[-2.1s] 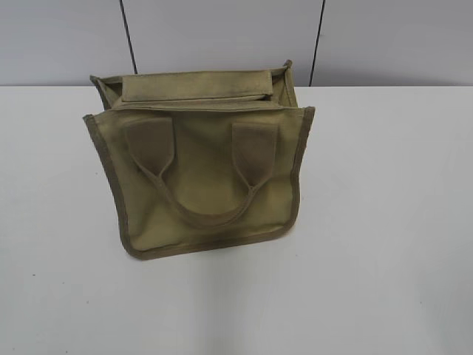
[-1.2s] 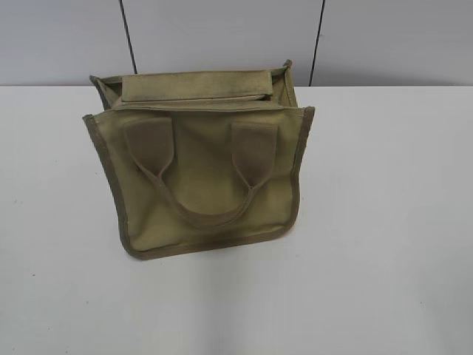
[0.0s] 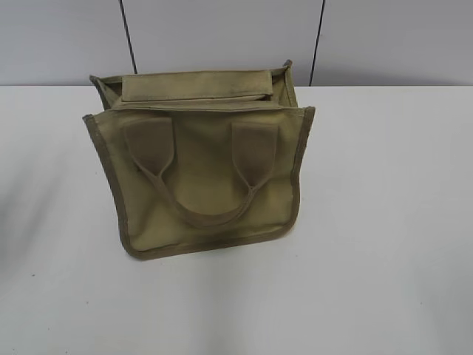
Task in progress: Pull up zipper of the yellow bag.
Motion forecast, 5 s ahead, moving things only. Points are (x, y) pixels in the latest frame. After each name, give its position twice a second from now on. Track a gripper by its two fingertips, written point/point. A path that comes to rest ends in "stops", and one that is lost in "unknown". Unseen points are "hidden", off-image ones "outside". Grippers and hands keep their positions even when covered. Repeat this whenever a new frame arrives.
robot's left gripper: outside (61, 152)/(81, 163) (108, 160)/(121, 172) (131, 165)/(139, 172) (138, 160)/(147, 169) (139, 156)/(140, 156) (102, 121)/(102, 121) (84, 95)/(84, 95) (86, 88)/(86, 88) stops
robot's right gripper: outside outside outside outside outside outside outside outside outside outside (218, 54)/(265, 49)

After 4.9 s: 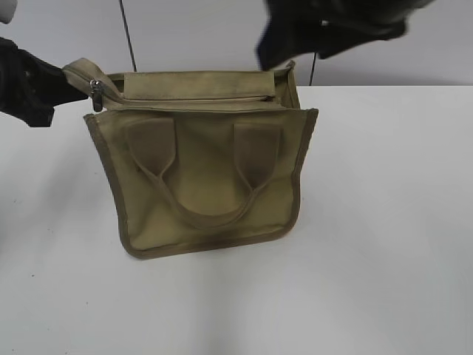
robot's left gripper: (88, 88)/(89, 88) (84, 73)/(84, 73) (87, 71)/(87, 71) (89, 70)/(90, 71) (91, 68)/(91, 68) (91, 65)/(91, 65) (83, 79)/(83, 79) (83, 79)/(83, 79) (51, 59)/(52, 59) (50, 64)/(50, 64) (50, 64)/(50, 64)
robot's right gripper: (262, 63)/(311, 55) (78, 58)/(126, 59) (75, 81)/(102, 84) (81, 86)/(104, 90) (87, 91)/(99, 93) (93, 93)/(97, 93) (111, 64)/(111, 64) (144, 76)/(144, 76) (160, 92)/(160, 92) (204, 78)/(204, 78) (267, 82)/(267, 82)

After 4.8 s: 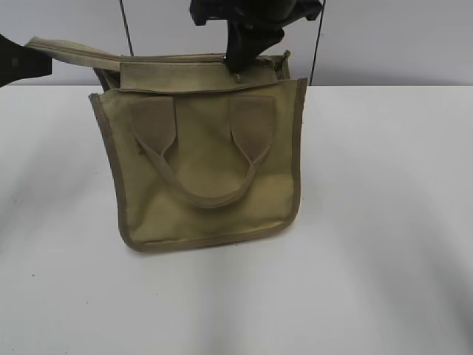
yellow canvas bag: (198, 148) (200, 154) (201, 157) stops
robot's left gripper: (49, 64)/(50, 64) (51, 65)/(53, 65) (27, 79)/(54, 77) outside outside outside outside/(12, 232) outside outside stops
robot's right gripper: (236, 68)/(236, 68) (279, 73)/(282, 72) (278, 42)/(321, 34) (353, 128)/(402, 108) (437, 219)/outside (469, 253)/outside outside outside outside outside outside

